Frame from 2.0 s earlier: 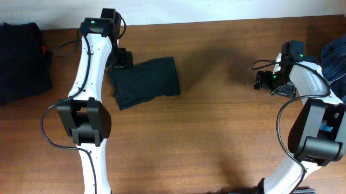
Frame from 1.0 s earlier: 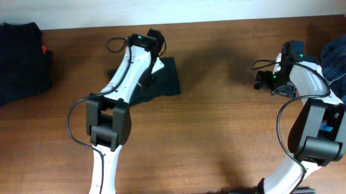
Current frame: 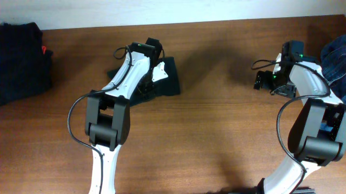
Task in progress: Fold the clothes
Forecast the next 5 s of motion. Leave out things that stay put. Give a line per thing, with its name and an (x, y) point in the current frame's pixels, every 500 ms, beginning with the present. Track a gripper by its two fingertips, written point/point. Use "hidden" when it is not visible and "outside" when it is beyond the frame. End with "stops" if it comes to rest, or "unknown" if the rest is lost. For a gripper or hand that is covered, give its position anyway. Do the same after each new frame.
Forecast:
folded dark garment: (145, 82) (145, 82) (144, 82) (144, 78) (145, 73) (145, 69) (98, 63) (50, 57) (28, 56) (22, 58) (16, 60)
robot's left gripper: (136, 84)/(148, 100) (136, 88)/(146, 102) (139, 92)/(140, 93) (139, 93)/(139, 93) (145, 78)/(145, 78) (135, 62)/(136, 63) (80, 46)/(80, 46) (31, 49)/(32, 49) (29, 54)/(30, 54) (54, 29)/(55, 29) (7, 52)/(7, 51)

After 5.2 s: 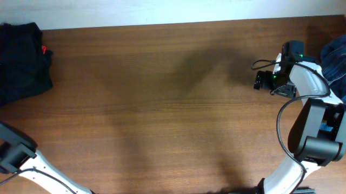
robot's left gripper: (8, 70)/(8, 67) (3, 79)/(6, 66) outside (30, 35)/(52, 32) (29, 43)/(53, 49) (22, 49)/(43, 58) (28, 60)/(50, 66) (30, 59)/(51, 64) (30, 59)/(47, 63) (25, 61)/(41, 65) (26, 61)/(26, 61)

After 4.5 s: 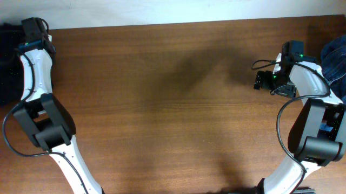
robot's left gripper: (25, 61)/(41, 65) (26, 61)/(26, 61) (14, 50)/(14, 50) outside outside outside (4, 82)/(31, 69) (17, 70)/(17, 70) (18, 96)/(18, 96) (17, 90)/(17, 90) (2, 88)/(2, 88)

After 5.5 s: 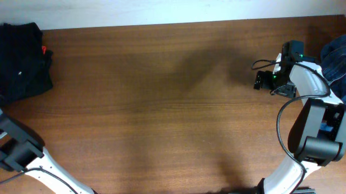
robot's left gripper: (4, 98)/(4, 98) outside (6, 67)/(28, 42) (7, 69)/(29, 44) stops
robot's right gripper: (256, 87)/(280, 94) (256, 87)/(280, 94) (256, 87)/(280, 94) (256, 87)/(280, 94) (256, 78)/(281, 83) (242, 67)/(276, 62) (271, 132)/(310, 119) (239, 118)/(270, 109) (233, 115)/(261, 109) (228, 121)/(255, 114) (228, 121)/(255, 114)

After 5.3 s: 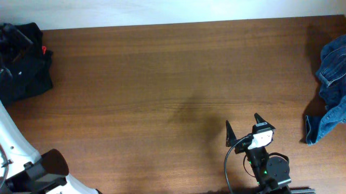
robot's left gripper: (8, 69)/(30, 44) (8, 69)/(30, 44) (7, 69)/(30, 44) (7, 86)/(36, 60) (42, 118)/(71, 97) (76, 117)/(100, 105) (87, 124)/(111, 116) (85, 126)/(111, 121) (85, 129)/(113, 126) stops

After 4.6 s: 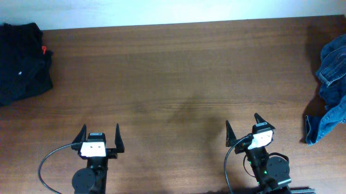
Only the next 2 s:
robot's right gripper: (228, 121)/(255, 114) (228, 121)/(255, 114) (228, 121)/(256, 114) (239, 117)/(267, 114) (239, 117)/(267, 114)

